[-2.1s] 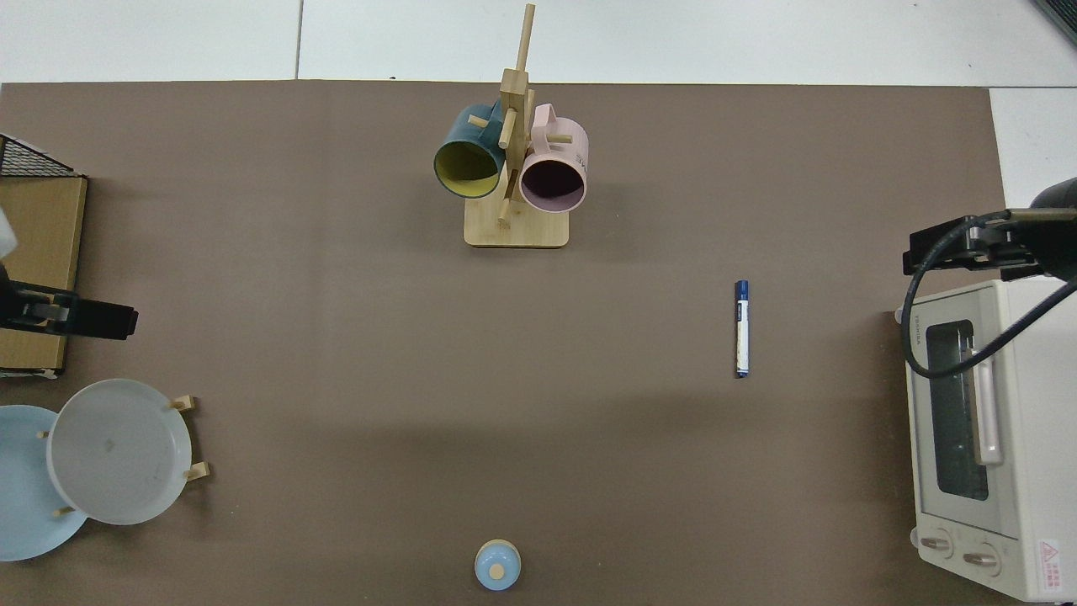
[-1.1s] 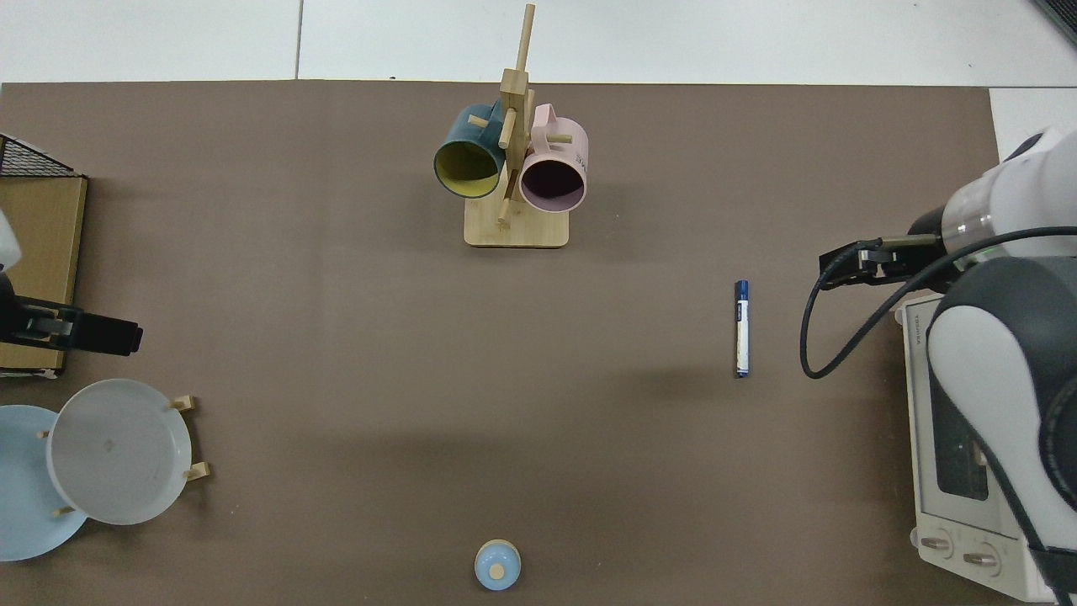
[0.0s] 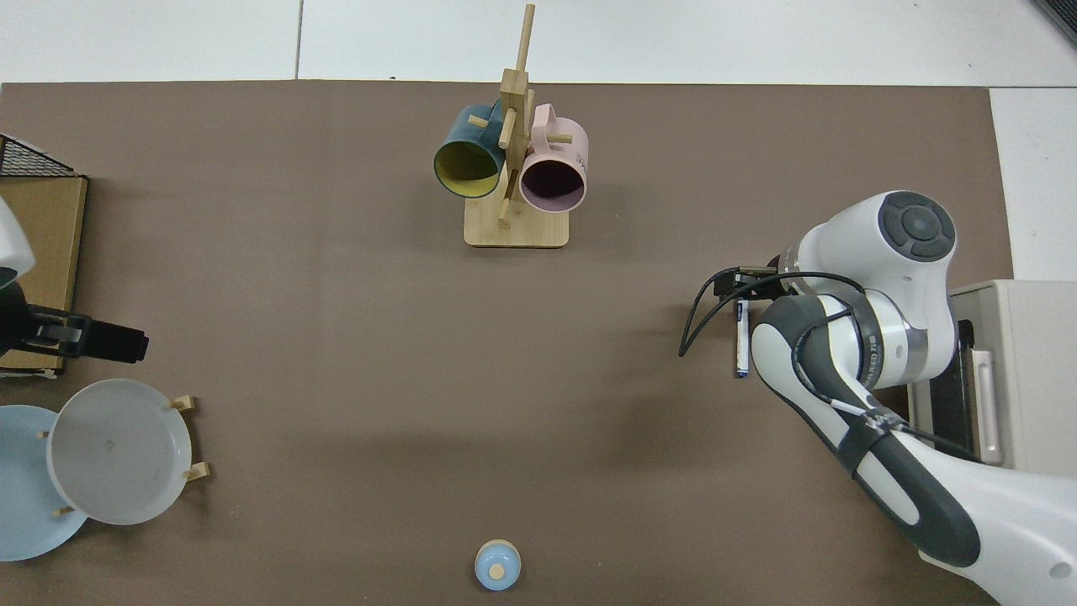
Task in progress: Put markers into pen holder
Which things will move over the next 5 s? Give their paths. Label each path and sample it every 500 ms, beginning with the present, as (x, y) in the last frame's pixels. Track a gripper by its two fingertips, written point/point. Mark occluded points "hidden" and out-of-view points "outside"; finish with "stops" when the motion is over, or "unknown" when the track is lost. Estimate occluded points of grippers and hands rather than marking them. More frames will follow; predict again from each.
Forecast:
white marker with blue cap: (742, 328) (742, 328) (738, 328) (725, 315) (671, 325) (577, 364) (499, 384) (458, 386) (452, 385) (447, 391) (439, 400)
robot's left gripper: (139, 349)/(45, 333) (141, 350)/(47, 335) (141, 350)/(47, 335) (149, 347)/(57, 325) (152, 359)/(85, 297) (169, 368)/(138, 282) (260, 393)/(234, 309) (355, 432)/(327, 344) (423, 457)/(391, 370) (444, 451)/(421, 394) (436, 430)/(423, 399)
robot's right gripper: (780, 303)/(724, 296) (761, 306)/(720, 300) (745, 304)/(736, 303) (733, 291)/(723, 289) (697, 296)/(686, 290) (606, 341)/(595, 333) (528, 370)/(520, 358) (499, 379)/(493, 365) (492, 380)/(487, 366) (486, 386)/(481, 372) (482, 392)/(476, 379)

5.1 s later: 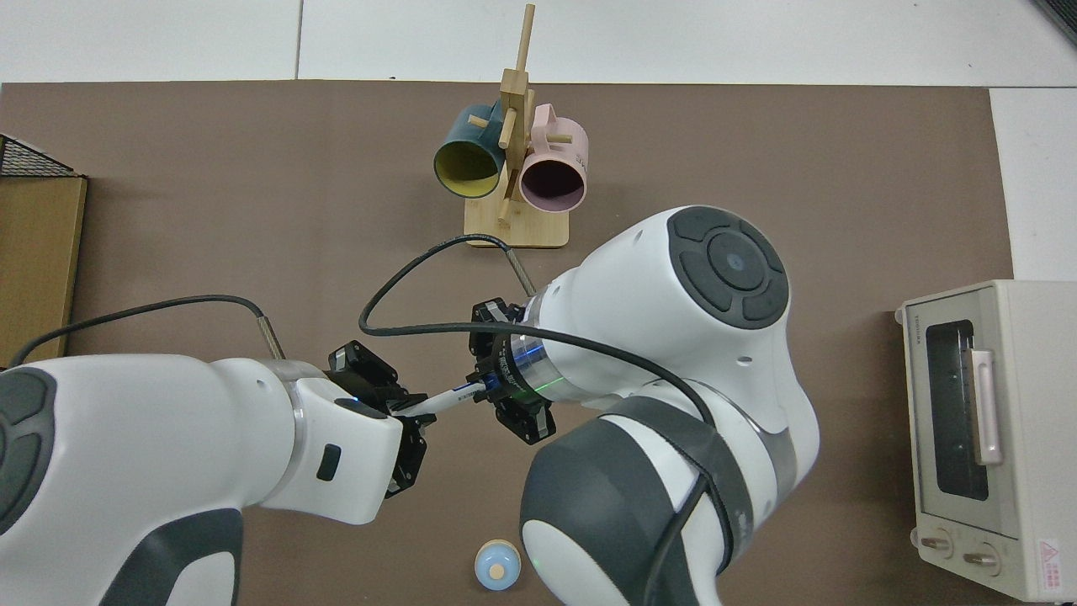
white marker with blue cap: (437, 402) (440, 401) (420, 396) (355, 378) (254, 356) (110, 333) (7, 311) hidden hidden hidden hidden
robot's left gripper: (430, 420)/(422, 401) (426, 420)/(420, 405) (409, 417)/(403, 403) (339, 397)/(332, 383) (238, 379)/(231, 366) (72, 362)/(67, 346) outside outside outside outside outside
robot's right gripper: (481, 395)/(475, 381) (485, 404)/(471, 373) (581, 405)/(526, 342) (766, 344)/(687, 324) (925, 305)/(833, 318) (960, 306)/(868, 315) stops

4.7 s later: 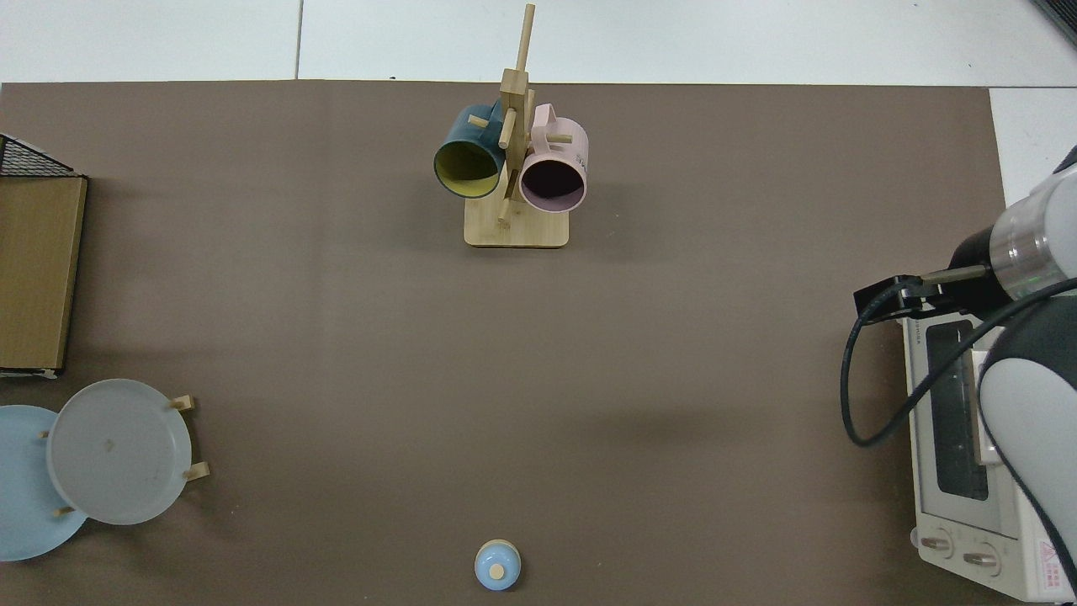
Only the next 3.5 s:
robot's left gripper: outside outside outside outside (95, 288)/(15, 246) (175, 276)/(84, 272) (187, 292)/(94, 287) (187, 304)/(90, 297)

